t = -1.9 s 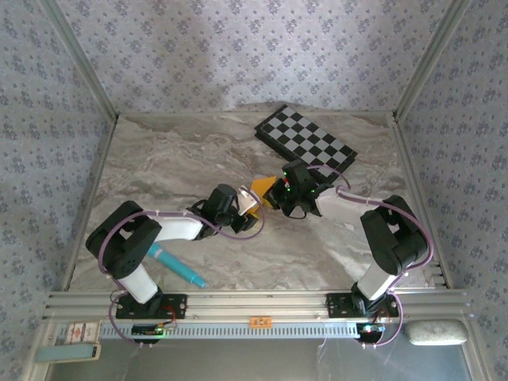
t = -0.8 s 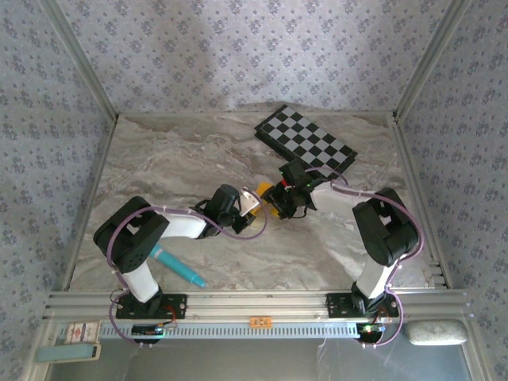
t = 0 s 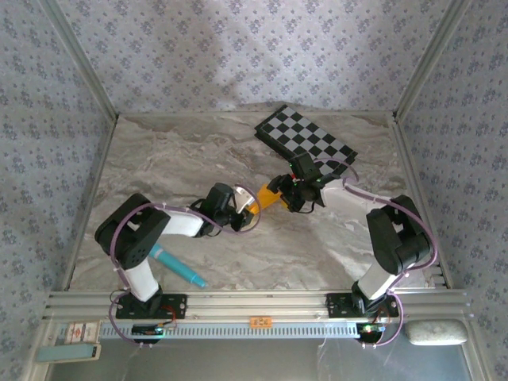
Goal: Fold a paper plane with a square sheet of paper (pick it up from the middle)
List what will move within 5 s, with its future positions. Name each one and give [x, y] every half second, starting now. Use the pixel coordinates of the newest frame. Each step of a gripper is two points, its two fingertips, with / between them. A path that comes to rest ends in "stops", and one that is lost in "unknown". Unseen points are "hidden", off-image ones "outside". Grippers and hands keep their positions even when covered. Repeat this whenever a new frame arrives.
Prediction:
robot's right gripper: [271, 190]/[282, 202] [271, 190]/[282, 202] [272, 190]/[283, 202] [273, 195]/[284, 204] [263, 200]/[267, 203] [258, 203]/[261, 204] [256, 203]/[259, 205] [256, 202]/[259, 203] [258, 205]/[260, 206] stops

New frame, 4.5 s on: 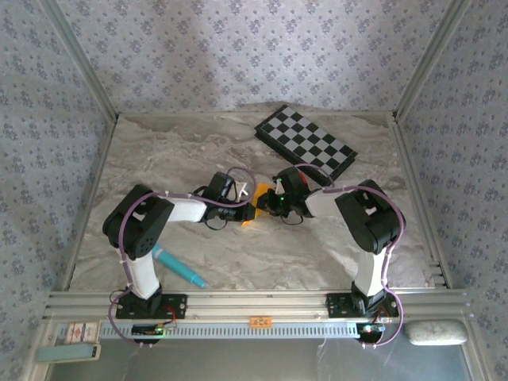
robot's left gripper: [254, 215]/[256, 215] [246, 220]/[250, 219] [244, 220]/[247, 220] [243, 212]/[247, 211] [250, 217]/[252, 216] [251, 220]/[253, 220] [251, 224]/[253, 223] [247, 215]/[252, 214] [245, 220]/[251, 218] [249, 223]/[252, 222] [250, 224]/[251, 224]

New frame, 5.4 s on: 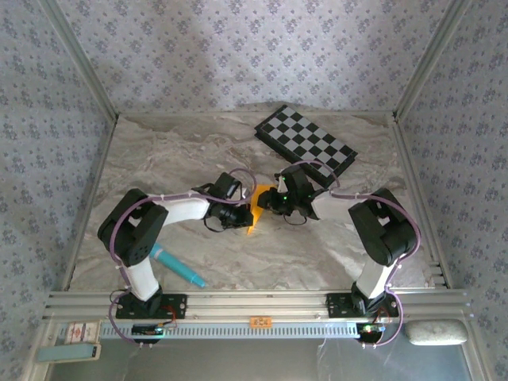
robot's right gripper: [258, 203]/[262, 205] [259, 206]/[263, 208] [258, 206]/[262, 207] [257, 209]/[260, 210] [257, 212]/[260, 214] [258, 214]/[260, 215] [257, 212]/[259, 213] [259, 215]/[261, 216] stops

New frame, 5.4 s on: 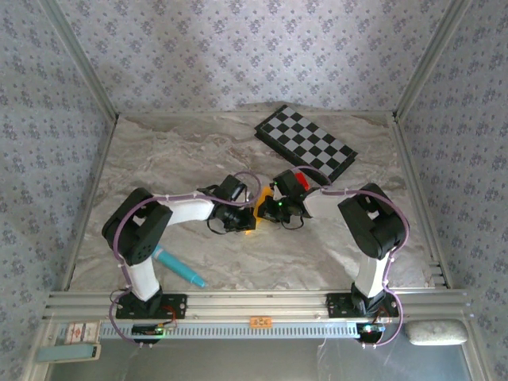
robot's left gripper: [253, 229]/[254, 229] [254, 224]/[255, 224] [253, 226]/[253, 226] [249, 231]/[249, 231] [245, 221]/[245, 221] [248, 223]/[248, 223] [249, 227]/[249, 227] [249, 227]/[249, 227] [249, 227]/[249, 227] [256, 218]/[257, 218] [256, 219]/[256, 219]

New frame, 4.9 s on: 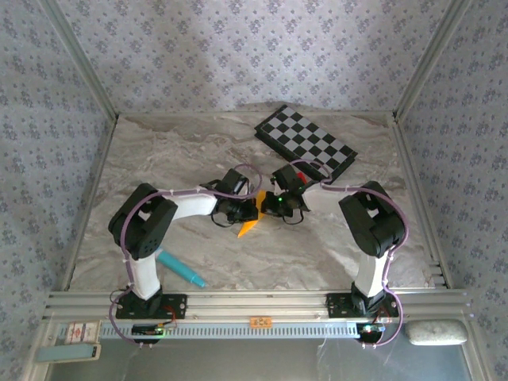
orange paper sheet: [256, 210] [258, 209] [259, 208] [256, 210] [252, 212] [251, 212] [252, 212] [252, 212] [252, 213] [250, 215] [234, 201]
robot's left gripper: [256, 219]/[256, 219] [256, 218]/[256, 218] [256, 218]/[256, 218] [247, 224]/[247, 224] [246, 225]/[246, 225] [232, 201]/[241, 197] [181, 201]/[205, 192] [171, 204]/[196, 195] [170, 205]/[195, 196] [170, 206]/[195, 195] [167, 208]/[190, 195]
robot's right gripper: [264, 210]/[265, 211] [271, 201]/[273, 202] [278, 196]/[279, 196] [271, 198]/[272, 198] [277, 193]/[278, 194] [279, 182]/[289, 186] [252, 192]/[271, 197] [245, 205]/[263, 209] [253, 209]/[265, 212] [258, 211]/[261, 212] [250, 191]/[251, 191]

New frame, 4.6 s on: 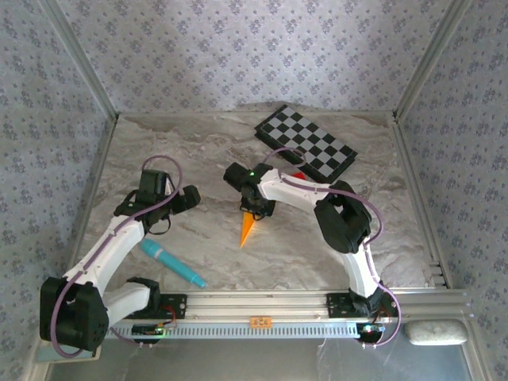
orange paper sheet: [250, 215] [230, 198] [217, 195] [222, 208] [229, 212] stops
robot's left gripper: [169, 206]/[194, 196] [167, 208]/[190, 195] [166, 211]/[186, 195] [179, 215]/[196, 199] [205, 217]/[215, 209] [215, 214]/[216, 213] [210, 217]/[210, 217] [207, 211]/[213, 206] [217, 222]/[225, 216] [223, 222]/[232, 216] [225, 225]/[235, 220]
robot's right gripper: [260, 211]/[261, 211] [245, 186]/[245, 186] [221, 186]/[222, 186] [232, 203]/[232, 203] [238, 207]/[239, 207] stops

